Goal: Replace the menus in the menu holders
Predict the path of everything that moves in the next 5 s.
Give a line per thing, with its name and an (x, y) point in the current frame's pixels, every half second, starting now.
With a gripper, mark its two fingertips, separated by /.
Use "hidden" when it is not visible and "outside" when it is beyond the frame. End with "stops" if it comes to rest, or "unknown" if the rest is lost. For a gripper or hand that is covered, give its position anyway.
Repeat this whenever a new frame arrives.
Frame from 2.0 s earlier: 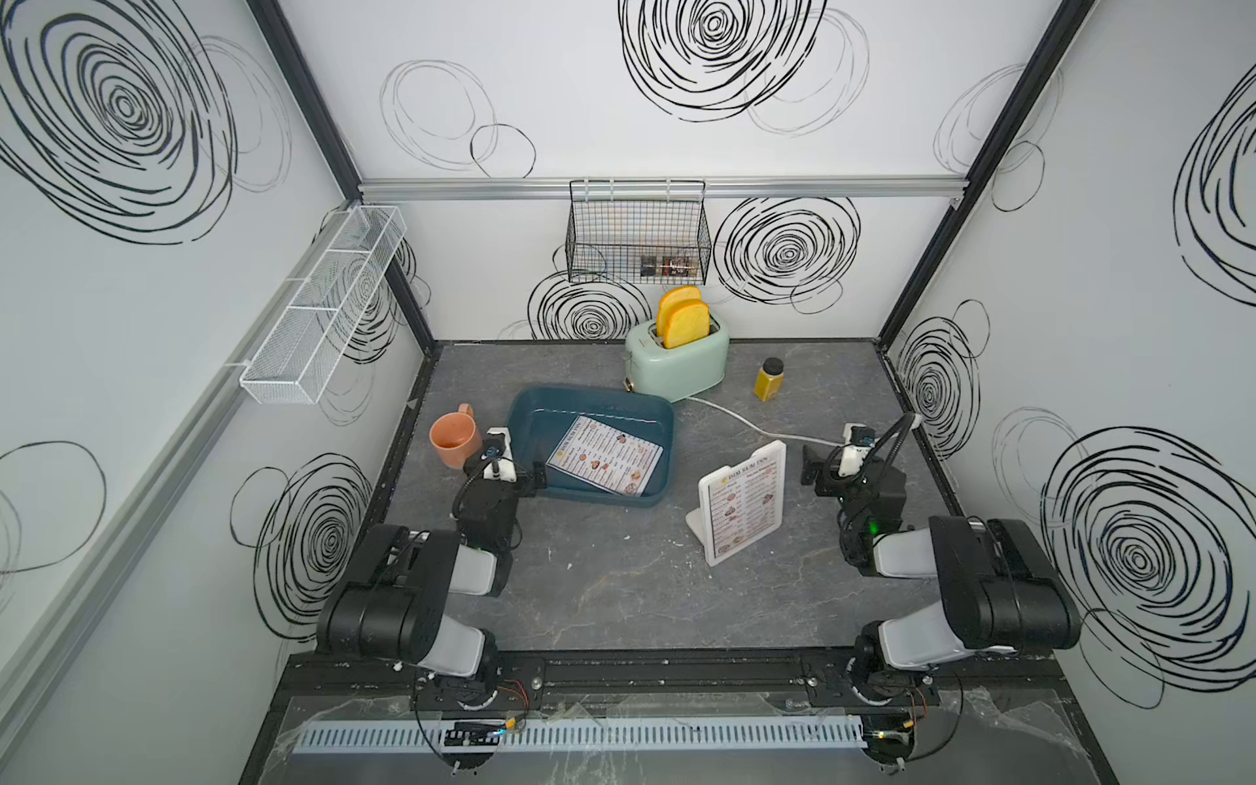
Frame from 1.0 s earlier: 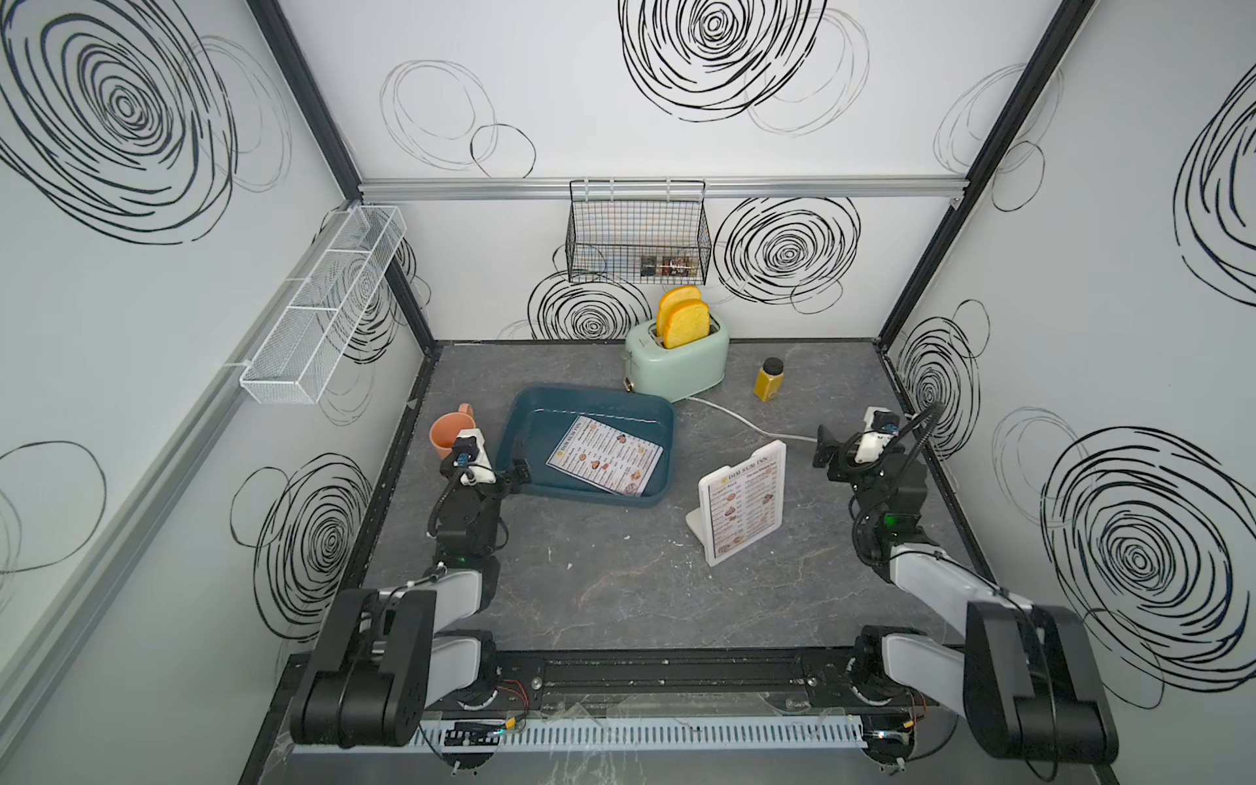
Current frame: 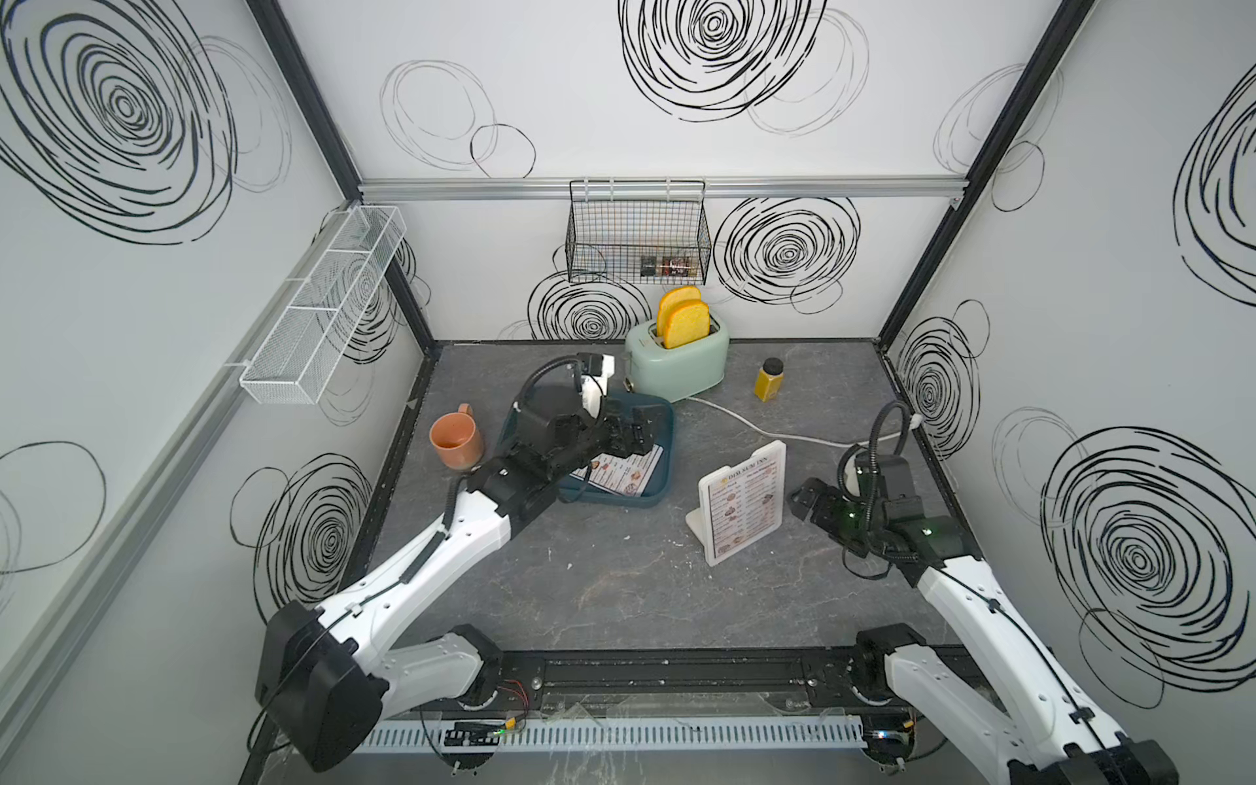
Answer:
printed menu sheet with yellow logo: (744, 502) (743, 500) (739, 493) (738, 491) (738, 491) (738, 491) (738, 491) (738, 491) (738, 487) (736, 438) (691, 471)
robot's left gripper: (622, 404)/(664, 410) (694, 429)/(728, 435) (726, 440)/(752, 444) (736, 447)/(754, 451) (743, 449)/(758, 453) (737, 426)/(758, 430) (726, 437)/(748, 443) (735, 446)/(746, 450) (743, 445)/(743, 446) (749, 400)/(749, 400) (687, 403)/(688, 403)
robot's right gripper: (788, 497)/(829, 525) (755, 485)/(792, 508) (757, 473)/(793, 494) (761, 476)/(799, 496) (762, 476)/(800, 496) (765, 477)/(803, 497) (766, 478)/(805, 498) (769, 478)/(807, 498) (771, 476)/(809, 497) (794, 449)/(833, 470) (824, 411)/(869, 430)

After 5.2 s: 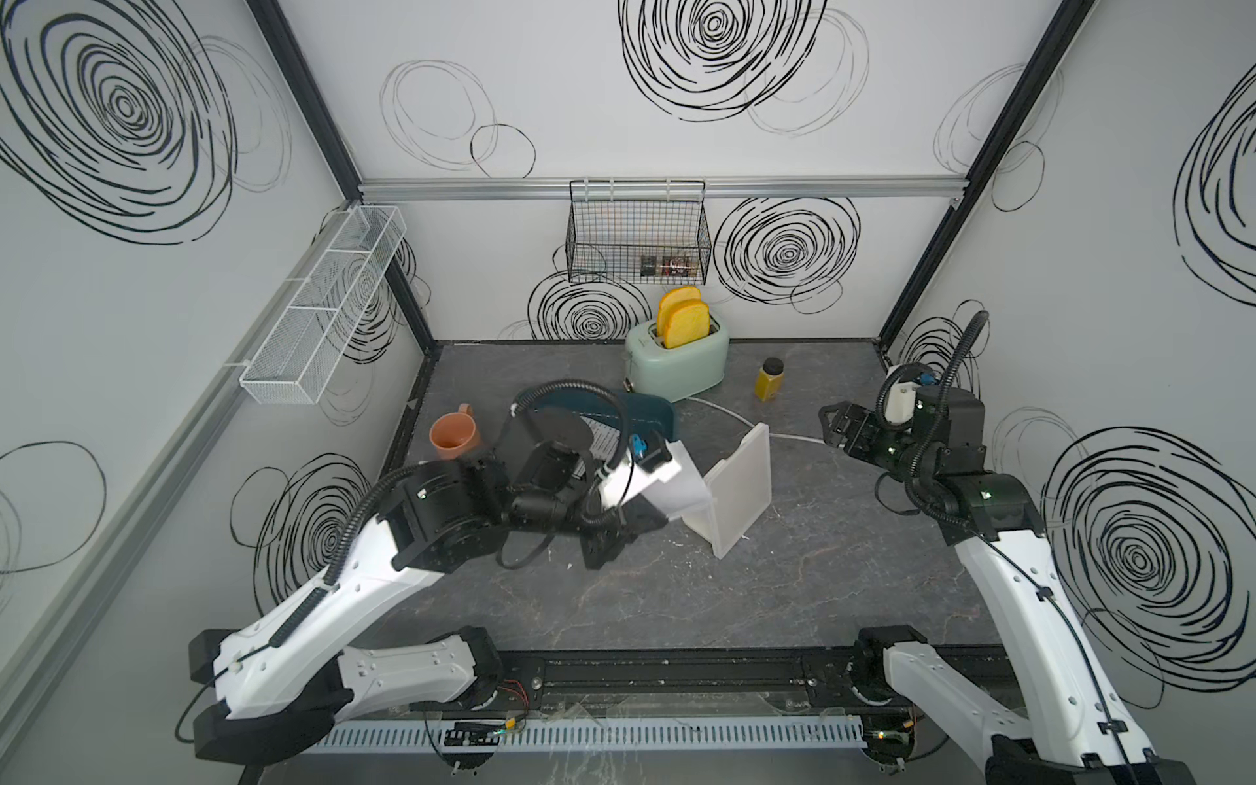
printed menu sheet with yellow logo: (673, 485) (646, 630) (632, 575) stops
printed menu sheet with red food pictures: (605, 455) (605, 455) (605, 455) (605, 455) (605, 452) (603, 450) (603, 449) (604, 449) (594, 450) (579, 455) (582, 459)
teal plastic tray: (587, 445) (587, 445) (587, 445) (585, 442) (583, 440) (583, 440) (583, 440) (586, 440) (597, 441) (610, 445) (614, 448)
robot's left gripper: (664, 521)/(664, 522) (644, 580)/(644, 581) (643, 521)/(643, 521) (637, 516)/(638, 525) (633, 463)/(646, 496) (502, 425)/(540, 416) (479, 449)/(515, 428) (488, 440)/(527, 433) (508, 447)/(533, 444) (525, 464)/(547, 461) (523, 461)/(552, 457)
robot's right gripper: (821, 411)/(865, 429) (818, 413)/(863, 429) (817, 416)/(862, 432) (818, 415)/(863, 432) (786, 407)/(831, 417) (613, 440)/(655, 437) (594, 436)/(638, 447) (621, 438)/(661, 455) (607, 445)/(649, 457) (579, 434)/(620, 442) (590, 444)/(631, 448)

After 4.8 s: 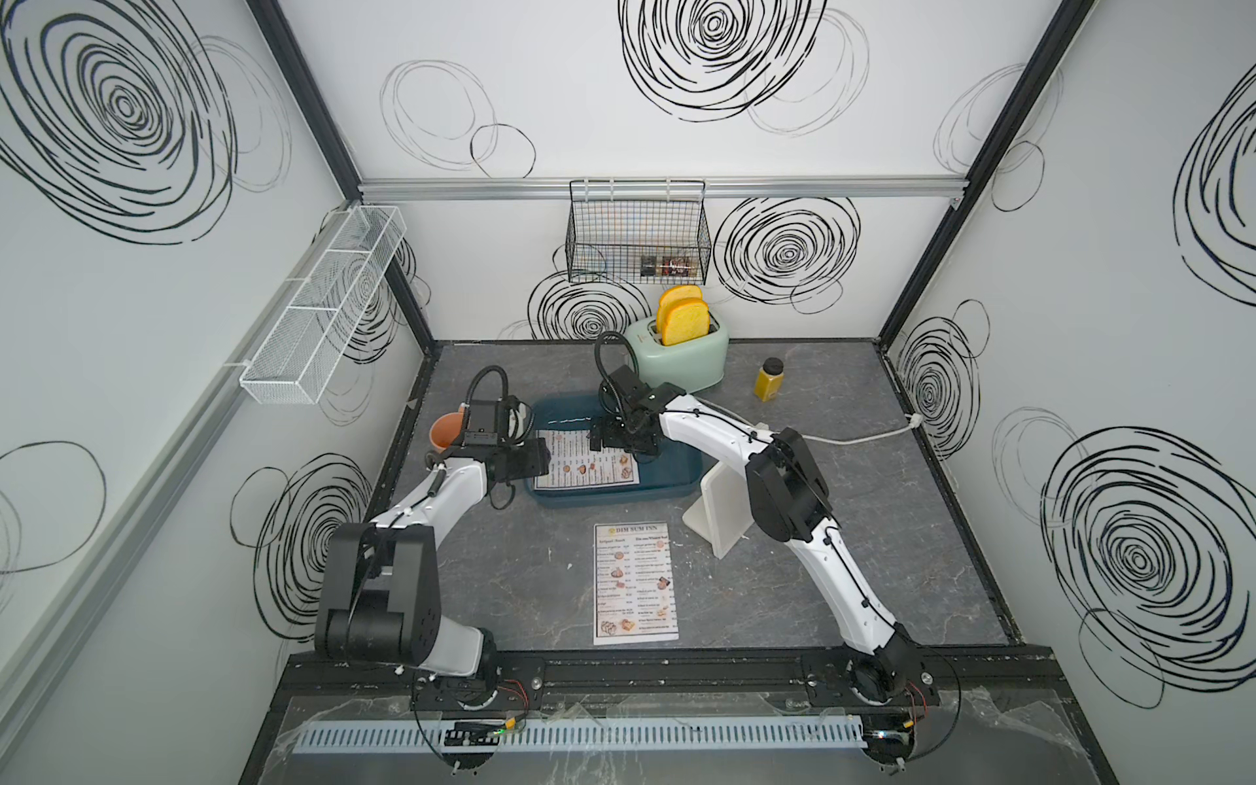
printed menu sheet with red food pictures: (585, 459) (578, 458) (566, 456) (559, 455) (557, 455) (557, 455) (557, 455) (561, 453) (583, 439) (604, 426) (620, 416)
robot's left gripper: (522, 461)/(550, 457) (526, 465)/(553, 460) (523, 464)/(556, 457) (518, 456)/(550, 450) (531, 470)/(556, 488) (532, 465)/(550, 486) (536, 463)/(546, 479) (537, 468)/(538, 468) (536, 438)/(536, 439) (554, 417)/(554, 417) (576, 410)/(577, 410)
robot's right gripper: (593, 442)/(635, 447) (579, 444)/(619, 447) (558, 448)/(594, 452) (550, 447)/(581, 457) (550, 446)/(581, 457) (550, 446)/(581, 457) (550, 445)/(581, 457) (556, 436)/(586, 453) (598, 374)/(626, 397) (640, 383)/(665, 394) (644, 394)/(656, 400)

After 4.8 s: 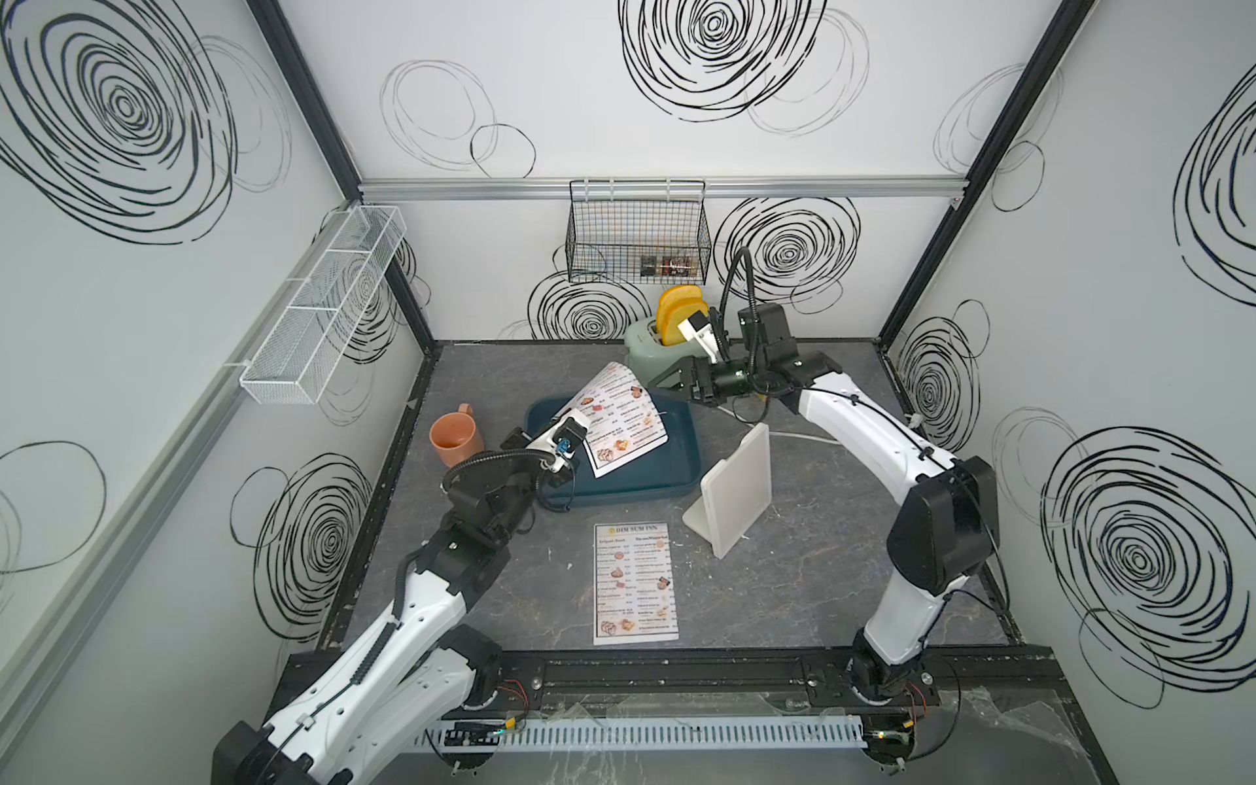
printed menu sheet with red food pictures: (616, 418) (625, 414) (634, 410) (665, 385) (657, 392) (663, 424) (656, 422) (663, 430) stops
robot's left gripper: (570, 411)/(571, 411) (581, 411)/(582, 412) (554, 391)/(601, 431) (563, 421)/(604, 439) (619, 425)/(618, 415) (622, 418)/(616, 415) (626, 417)/(626, 416) (633, 416)/(633, 416) (662, 448)/(662, 448) stops
robot's right gripper: (648, 388)/(666, 395) (643, 397)/(647, 402) (658, 384)/(658, 384) (687, 365)/(687, 364) (692, 385)/(692, 384) (693, 400)/(692, 399) (689, 408)/(689, 408) (720, 389)/(733, 376) (770, 398)/(810, 400) stops

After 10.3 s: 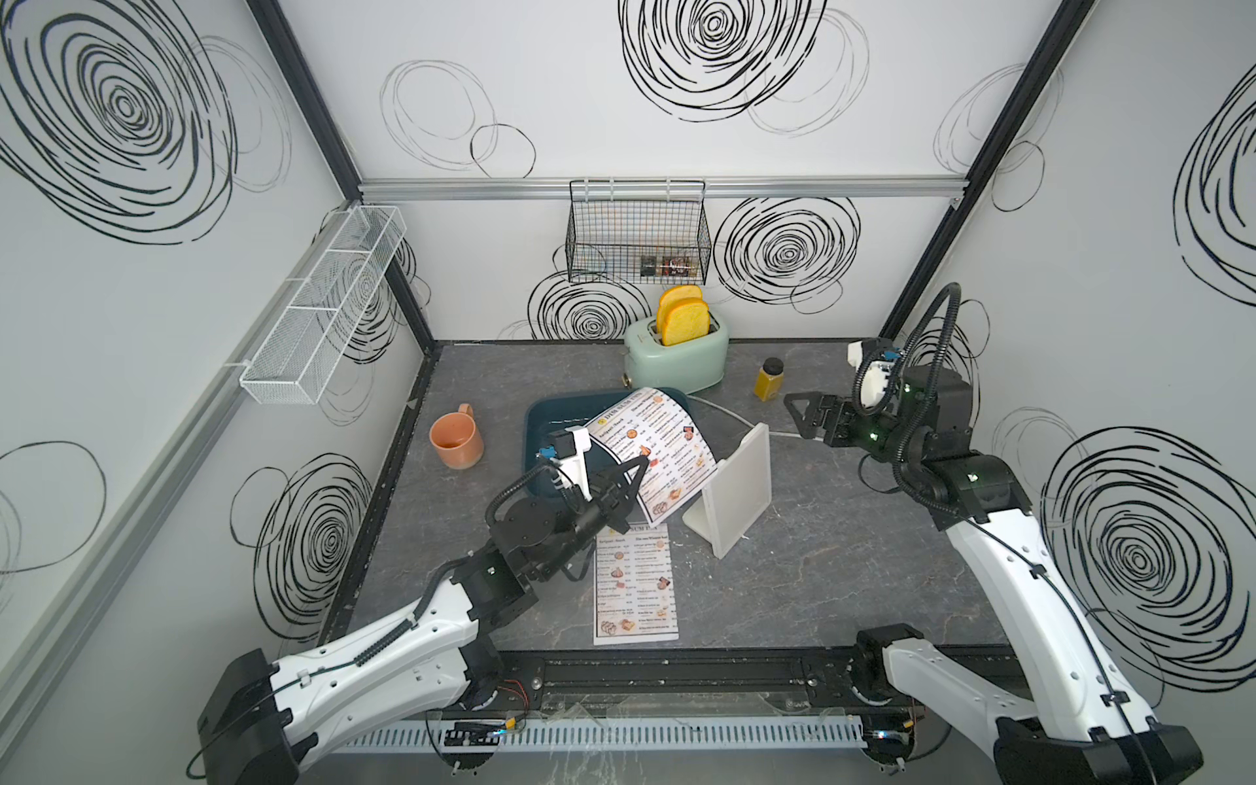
printed menu sheet with red food pictures: (653, 451) (652, 449) (652, 451) (659, 463) (657, 455) (657, 449) (673, 437) (695, 420) (706, 415) stops
robot's left gripper: (645, 458)/(645, 458) (644, 458)/(645, 458) (644, 459)/(645, 459) (649, 461)/(649, 461) (644, 454)/(645, 454) (647, 450)/(648, 450) (670, 445)/(670, 446) (697, 427)/(698, 427) (717, 419)/(717, 419) (724, 423)/(724, 423) (709, 421)/(728, 430)

